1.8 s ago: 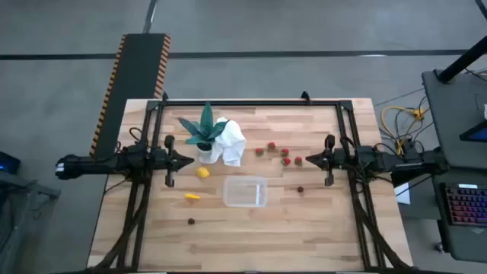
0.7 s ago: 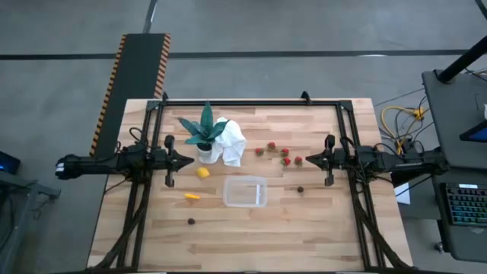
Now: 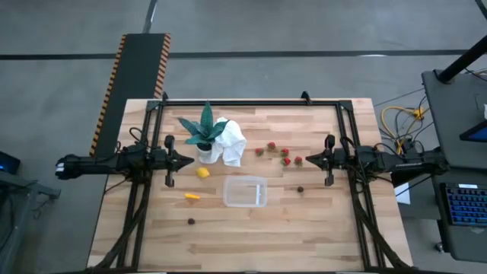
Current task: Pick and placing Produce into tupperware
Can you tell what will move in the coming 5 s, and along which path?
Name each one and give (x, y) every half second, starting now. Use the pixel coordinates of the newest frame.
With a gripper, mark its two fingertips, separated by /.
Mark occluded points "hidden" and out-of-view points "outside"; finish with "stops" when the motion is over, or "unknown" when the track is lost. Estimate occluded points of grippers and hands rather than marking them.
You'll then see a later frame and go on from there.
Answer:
robot's right gripper: (305, 158)/(305, 158) (305, 158)/(305, 158) (305, 158)/(305, 158) (305, 158)/(305, 158) (306, 158)/(306, 158) (306, 156)/(306, 156) (307, 152)/(307, 152) (302, 155)/(303, 147) (294, 166)/(294, 158) (295, 175)/(294, 168) (296, 182)/(296, 176)

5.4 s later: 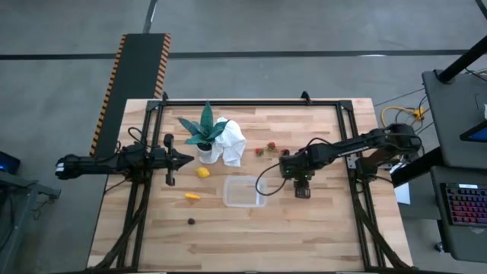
robot's right gripper: (297, 186)/(297, 180) (296, 189)/(296, 184) (292, 191)/(292, 186) (291, 191)/(291, 186) (293, 190)/(293, 185) (294, 190)/(294, 185) (294, 188)/(294, 187) (294, 188)/(294, 187) (286, 186)/(286, 186) (269, 182)/(269, 182) (257, 181)/(257, 181)

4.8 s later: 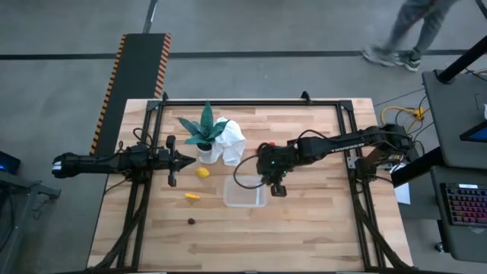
dark blackberry: (264, 180) (258, 181) (257, 184) (256, 187) (254, 188) (255, 187) hidden hidden hidden hidden (259, 186)
robot's right gripper: (262, 181)/(262, 181) (255, 182)/(255, 182) (253, 185)/(253, 184) (252, 188)/(252, 188) (250, 189)/(250, 189) (251, 186)/(251, 186) (252, 186)/(252, 186) (253, 187)/(253, 186) (254, 183)/(253, 178) (273, 163)/(274, 159) (294, 161)/(296, 158)

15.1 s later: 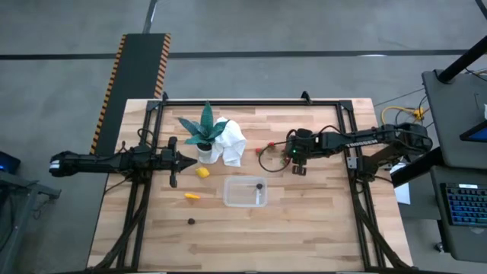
robot's right gripper: (292, 156)/(293, 151) (292, 158)/(293, 151) (293, 160)/(294, 153) (292, 159)/(293, 154) (294, 157)/(294, 157) (291, 152)/(291, 152) (267, 165)/(267, 165) (252, 183)/(252, 183) (251, 187)/(251, 187) (251, 188)/(250, 188) (250, 186)/(250, 182)

